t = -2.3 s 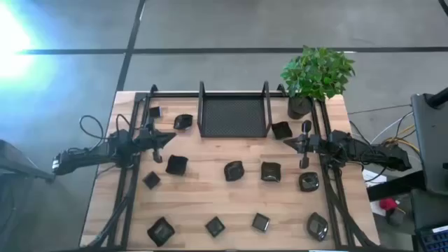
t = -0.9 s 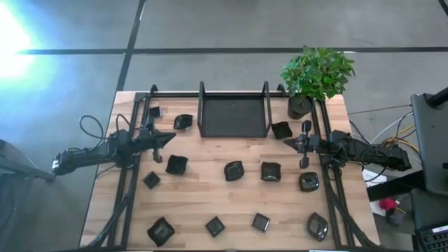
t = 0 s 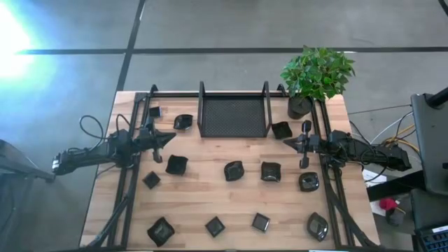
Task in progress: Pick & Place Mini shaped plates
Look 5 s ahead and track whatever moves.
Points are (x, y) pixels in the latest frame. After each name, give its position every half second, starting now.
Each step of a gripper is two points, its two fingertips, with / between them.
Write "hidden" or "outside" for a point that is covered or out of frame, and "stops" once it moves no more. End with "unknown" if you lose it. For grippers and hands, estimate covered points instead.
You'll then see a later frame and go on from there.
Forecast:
robot's right gripper: (283, 142)/(283, 142) (283, 142)/(283, 142) (283, 142)/(283, 142) (285, 136)/(285, 136) (288, 127)/(288, 127) (293, 131)/(293, 131) (293, 133)/(293, 133) (292, 134)/(296, 133) (291, 133)/(295, 132) (289, 134)/(293, 133) (288, 135)/(291, 134)

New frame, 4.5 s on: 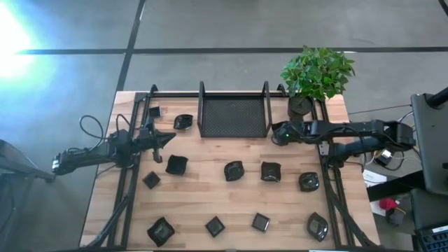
black wavy square mini plate: (281, 130) (280, 131) (279, 131) (277, 132) (277, 133) (277, 133) (276, 131) (271, 127) (264, 121) (249, 113) (239, 107)
robot's right gripper: (289, 134)/(293, 133) (288, 135)/(291, 134) (289, 134)/(289, 134) (286, 132)/(286, 132) (290, 133)/(290, 133) (287, 132)/(287, 132) (293, 131)/(293, 131) (290, 123)/(290, 123) (274, 117)/(274, 117) (253, 107)/(253, 107) (247, 100)/(248, 100)

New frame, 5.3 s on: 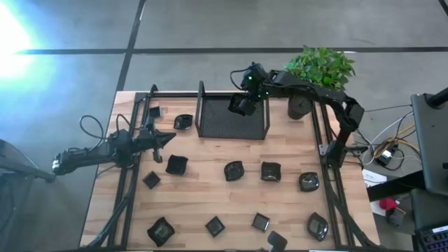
black wavy square mini plate: (239, 104) (242, 107) (243, 105) (243, 104) (245, 106) (247, 107) (249, 106) stops

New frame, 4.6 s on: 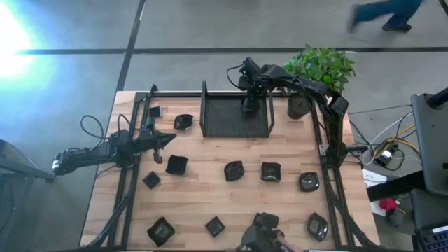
robot's left gripper: (177, 137)/(177, 137) (177, 137)/(177, 137) (177, 136)/(177, 136) (169, 122)/(169, 122) (169, 122)/(169, 122) (170, 113)/(171, 114) (171, 120)/(175, 121) (171, 118)/(174, 119) (172, 120)/(176, 121) (175, 122)/(178, 123) (177, 122)/(177, 122)
robot's right gripper: (248, 94)/(249, 92) (242, 94)/(242, 92) (237, 99)/(238, 98) (236, 103)/(236, 102) (235, 105)/(236, 103) (238, 104)/(238, 102) stops

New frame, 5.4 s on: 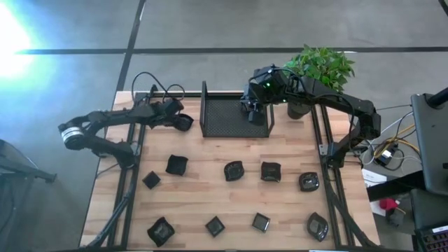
black leaf-shaped mini plate: (183, 122) (179, 111) (189, 93) (210, 88) (224, 98) (226, 107) (225, 107) stops
robot's left gripper: (175, 118)/(175, 118) (170, 106)/(170, 107) (175, 86)/(175, 86) (202, 82)/(202, 82) (219, 92)/(219, 92) (223, 100)/(223, 100) (223, 98)/(223, 98) (219, 99)/(219, 99) (219, 99)/(219, 100) (218, 98)/(218, 99) (219, 92)/(220, 94)

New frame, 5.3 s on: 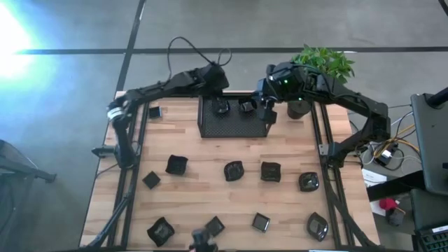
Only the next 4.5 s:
robot's left gripper: (220, 88)/(221, 90) (208, 112)/(208, 114) (194, 127)/(194, 129) stops
robot's right gripper: (250, 98)/(251, 96) (253, 114)/(254, 112) (255, 141)/(255, 140) (262, 175)/(262, 174) (264, 191)/(264, 190) (266, 198)/(266, 196) (268, 208)/(268, 207) (267, 213)/(267, 208) (263, 216)/(264, 212) (262, 219)/(262, 216)

